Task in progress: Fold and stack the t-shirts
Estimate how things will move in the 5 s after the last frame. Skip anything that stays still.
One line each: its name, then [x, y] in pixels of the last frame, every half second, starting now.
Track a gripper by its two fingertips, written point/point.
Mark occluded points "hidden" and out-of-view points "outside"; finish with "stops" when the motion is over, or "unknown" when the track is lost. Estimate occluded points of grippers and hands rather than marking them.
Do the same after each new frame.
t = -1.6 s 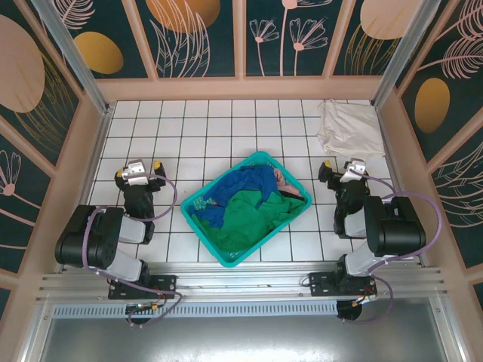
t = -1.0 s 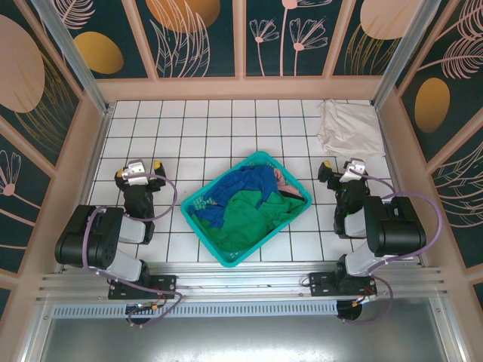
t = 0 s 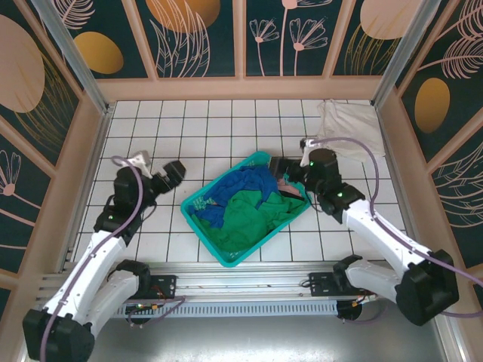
teal plastic laundry basket: [246, 209] [246, 209] [246, 209] [241, 203] [207, 174] [140, 137] [120, 121] stops
green t-shirt: [250, 219] [250, 219] [250, 219] [245, 214] [213, 180] [151, 135] [132, 116] [128, 115] [130, 115] [131, 113] [150, 97]
blue t-shirt: [239, 190] [239, 190] [239, 190] [234, 185] [197, 157] [128, 126] [106, 112] [102, 111] [103, 112] [102, 110] [123, 86]
pink garment: [283, 184] [283, 184] [283, 184] [278, 179] [238, 148] [156, 104] [133, 89] hidden hidden hidden hidden
black garment: [279, 200] [279, 200] [279, 200] [274, 194] [254, 171] hidden hidden hidden hidden hidden hidden
robot's left gripper: [160, 173]/[179, 163] [174, 226]/[196, 214] [249, 217]/[268, 231] [262, 240]/[267, 246] [221, 188]/[224, 191] [167, 146]/[170, 148] [146, 126]/[149, 128] [140, 119]/[153, 121] [118, 94]/[141, 90] [132, 104]/[132, 104] [124, 51]/[125, 51]
robot's right gripper: [275, 159]/[299, 160] [288, 182]/[314, 186] [320, 180]/[342, 195] [325, 177]/[345, 193] [324, 176]/[343, 192] [323, 174]/[342, 189] [325, 170]/[344, 185] [326, 169]/[345, 184] [319, 167]/[339, 181] [318, 166]/[336, 176] [315, 163]/[332, 171]

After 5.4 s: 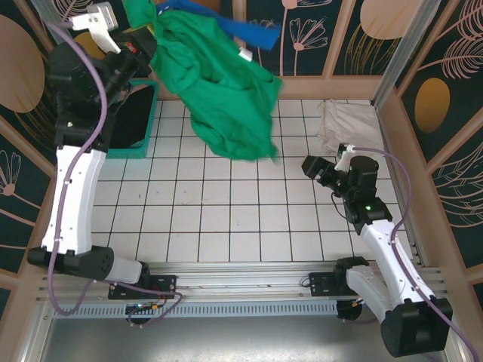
green t-shirt: [216, 80] [125, 121] [138, 130] [139, 130] [143, 126] [162, 107] [201, 126] [231, 185] [232, 185] [226, 176] [225, 159]
blue t-shirt: [214, 22] [71, 87] [98, 113] [100, 109] [103, 108] [111, 108] [119, 107] stops
robot's left gripper: [148, 24]/[148, 24] [97, 64]/[98, 64] [105, 87]/[126, 72] [141, 122]/[162, 115] [148, 120]/[148, 120] [131, 55]/[131, 54] [179, 84]/[189, 82] [206, 171]/[228, 169] [197, 200]/[205, 199] [190, 168]/[191, 168] [161, 101]/[162, 101]
robot's right gripper: [305, 159]/[320, 164] [306, 167]/[320, 173] [306, 169]/[322, 176] [306, 171]/[321, 177] [307, 171]/[322, 178] [307, 172]/[322, 178] [305, 165]/[319, 170] [275, 185]/[292, 189] [244, 163]/[262, 163] [250, 160]/[250, 160] [309, 109]/[310, 109]

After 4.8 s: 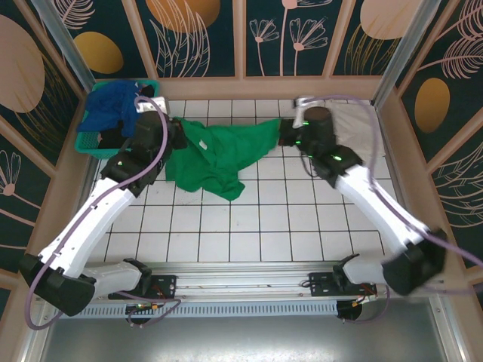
green t-shirt: [218, 152] [235, 168] [240, 175] [238, 175] [239, 176] [241, 178] [243, 179] [235, 144] [225, 101] [238, 127] [248, 159]
robot's left gripper: [173, 123]/[173, 123] [153, 125]/[174, 121] [210, 189]/[230, 188] [226, 189]/[229, 188] [218, 172]/[221, 172] [202, 189]/[214, 187] [225, 199]/[235, 196] [225, 174]/[225, 174] [167, 40]/[168, 40] [153, 109]/[153, 109] [168, 150]/[185, 145]
robot's right gripper: [282, 122]/[283, 122] [285, 149]/[285, 149] [266, 178]/[275, 180] [305, 173]/[318, 179] [311, 180]/[311, 180] [323, 162]/[323, 162] [320, 171]/[320, 171] [327, 161]/[328, 161] [341, 79]/[341, 79] [341, 123]/[341, 123] [326, 177]/[326, 177]

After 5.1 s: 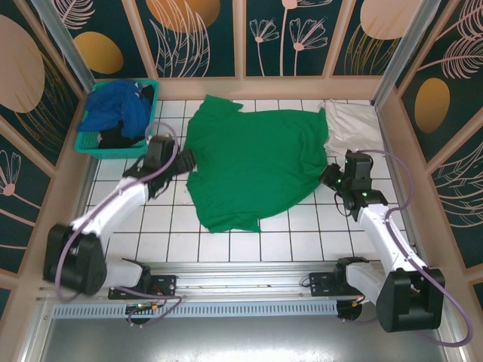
robot's left gripper: [168, 163]/[189, 157] [210, 223]/[229, 222] [220, 219]/[220, 219] [206, 194]/[217, 194] [208, 209]/[225, 212] [229, 224]/[231, 224] [234, 208]/[234, 209] [217, 211]/[238, 219] [227, 216]/[228, 216] [222, 191]/[223, 192] [202, 199]/[225, 207]
robot's right gripper: [326, 171]/[327, 171] [327, 166]/[328, 167] [328, 166]/[328, 166] [330, 167]/[330, 167] [319, 184]/[326, 187] [315, 187]/[322, 191] [315, 185]/[323, 188] [311, 192]/[319, 195] [313, 199]/[324, 205] [316, 195]/[330, 204] [309, 195]/[324, 204]

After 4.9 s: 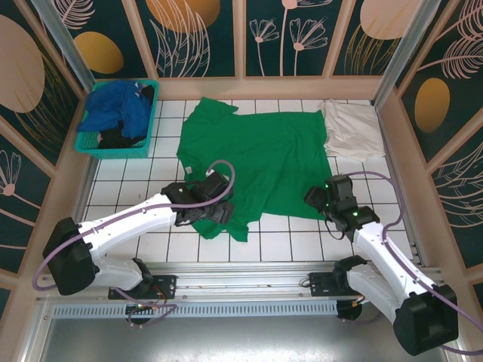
green t-shirt: [248, 166] [247, 165] [244, 164] [243, 164] [242, 164] [243, 163] [245, 162] [246, 160] [246, 155] [245, 149] [244, 147]
robot's left gripper: [205, 201]/[226, 210] [189, 181]/[209, 182] [169, 182]/[194, 178] [182, 226]/[203, 222] [189, 223]/[190, 223] [193, 190]/[193, 190] [190, 196]/[191, 196] [189, 194]/[190, 194] [191, 176]/[191, 176] [188, 155]/[188, 155] [181, 150]/[193, 149]
robot's right gripper: [311, 195]/[326, 204] [311, 202]/[322, 208] [321, 197]/[333, 205] [321, 210]/[332, 219] [322, 214]/[322, 215] [325, 186]/[325, 186] [320, 218]/[329, 226] [328, 215]/[328, 215] [326, 179]/[327, 179] [322, 162]/[322, 162] [317, 156]/[318, 156]

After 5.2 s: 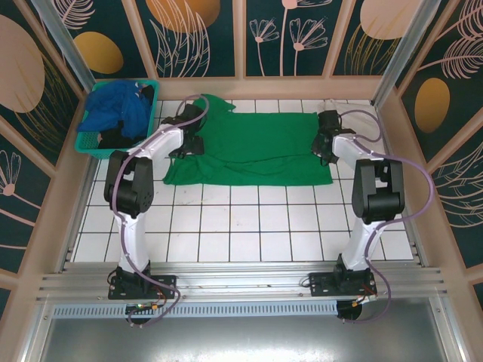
green t-shirt: [244, 147] [244, 148] [243, 152] [243, 161] [242, 169] stops
robot's left gripper: [176, 151]/[194, 150] [170, 178]/[177, 177] [166, 198]/[167, 197] [179, 195]/[192, 192] [195, 199]/[198, 198] [204, 174]/[204, 174] [192, 154]/[208, 152] [170, 180]/[189, 176] [162, 204]/[180, 198] [161, 160]/[185, 152] [177, 117]/[197, 111]
robot's right gripper: [320, 151]/[326, 155] [315, 179]/[320, 181] [321, 191]/[321, 191] [319, 181]/[327, 185] [317, 182]/[324, 187] [316, 181]/[324, 186] [311, 168]/[318, 172] [229, 179]/[240, 176] [225, 172]/[236, 168] [267, 137]/[279, 137] [300, 118]/[312, 119]

